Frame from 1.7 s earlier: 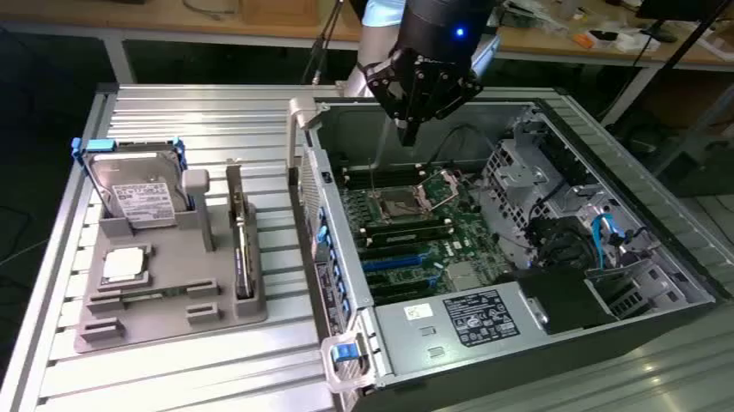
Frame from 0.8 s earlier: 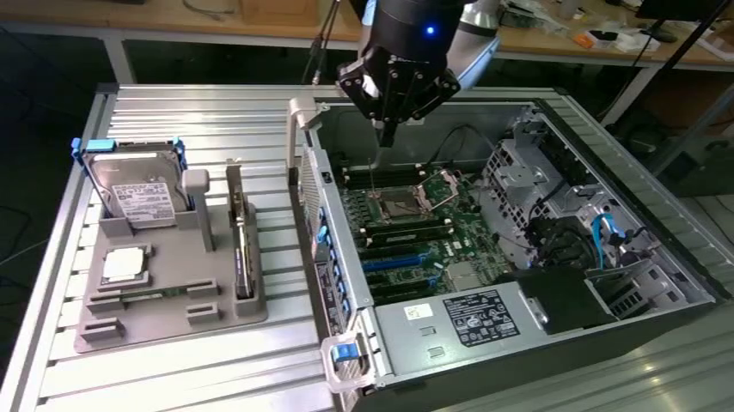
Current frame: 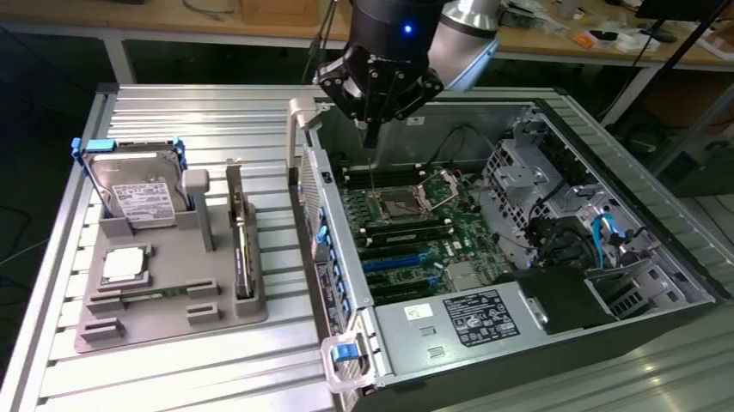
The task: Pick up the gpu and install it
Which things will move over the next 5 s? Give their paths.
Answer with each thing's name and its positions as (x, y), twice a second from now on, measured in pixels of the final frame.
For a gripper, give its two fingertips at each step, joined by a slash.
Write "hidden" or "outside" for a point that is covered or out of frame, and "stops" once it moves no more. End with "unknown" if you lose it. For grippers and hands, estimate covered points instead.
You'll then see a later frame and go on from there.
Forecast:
gripper: (370, 140)/(369, 140) (359, 141)/(359, 141) (348, 141)/(348, 141) (334, 142)/(334, 142) (322, 142)/(321, 142) (310, 143)/(310, 143) (299, 143)/(298, 143) (284, 144)/(284, 144) (271, 145)/(270, 145) (258, 145)/(257, 145) (245, 146)/(245, 146)

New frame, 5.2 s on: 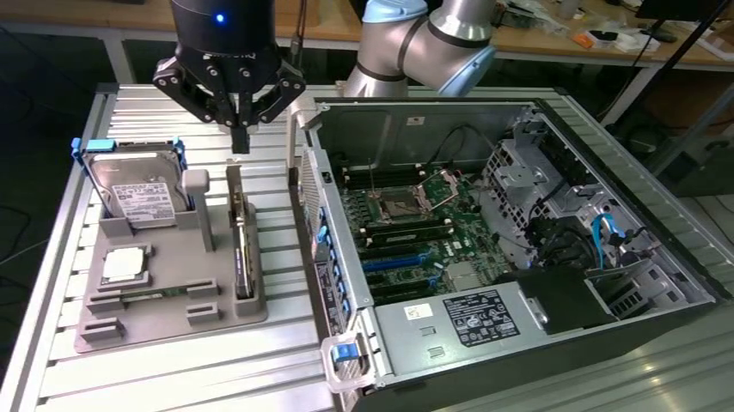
gripper: (244, 146)/(243, 146) (244, 146)/(243, 146) (244, 146)/(243, 146) (244, 146)/(243, 146) (243, 146)/(243, 146) (243, 146)/(242, 146) (242, 147)/(242, 147) (243, 147)/(241, 147) (240, 150)/(233, 151) (241, 150)/(232, 151) (250, 148)/(222, 151)

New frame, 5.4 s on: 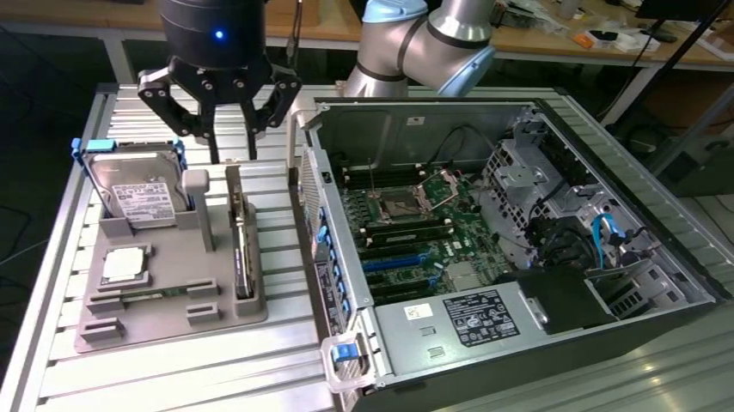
gripper: (252, 152)/(219, 156) (252, 158)/(220, 162) (253, 162)/(222, 166) (251, 171)/(220, 175) (245, 179)/(213, 183) (239, 188)/(207, 193) (239, 198)/(208, 203) (245, 202)/(214, 207) (251, 208)/(221, 214) (252, 215)/(222, 221) (253, 222)/(223, 227)

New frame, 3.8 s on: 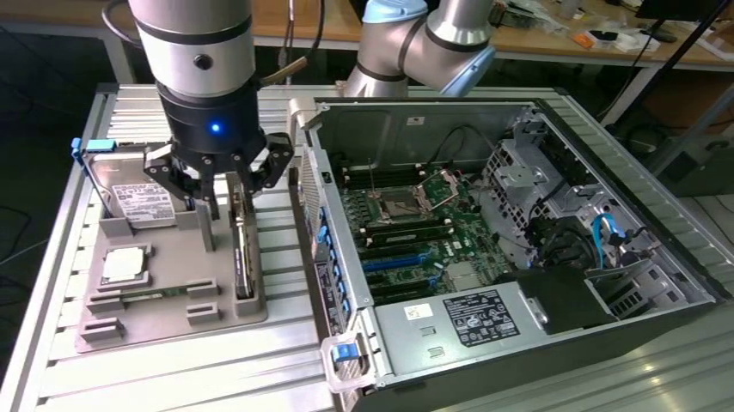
gripper: (250, 205)/(219, 211) (252, 213)/(222, 218) (252, 219)/(223, 224) (253, 227)/(224, 232) (253, 232)/(225, 237) (254, 237)/(226, 242) (258, 241)/(230, 246) stops

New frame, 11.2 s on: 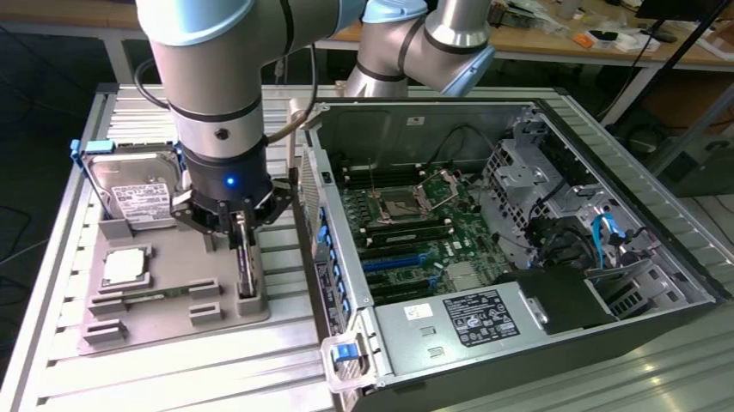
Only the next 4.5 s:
graphics card with metal bracket: (244, 256) (244, 253) (244, 250) (243, 246) (243, 243) (242, 234) (241, 221) (239, 207) (237, 190) (235, 173)
gripper: (252, 238)/(238, 241) (252, 236)/(237, 238) (251, 233)/(237, 236) (251, 230)/(236, 233) (251, 227)/(236, 229) (250, 221)/(235, 224) (249, 207)/(233, 209) (247, 194)/(231, 196) (246, 180)/(229, 183) (244, 162)/(226, 164)

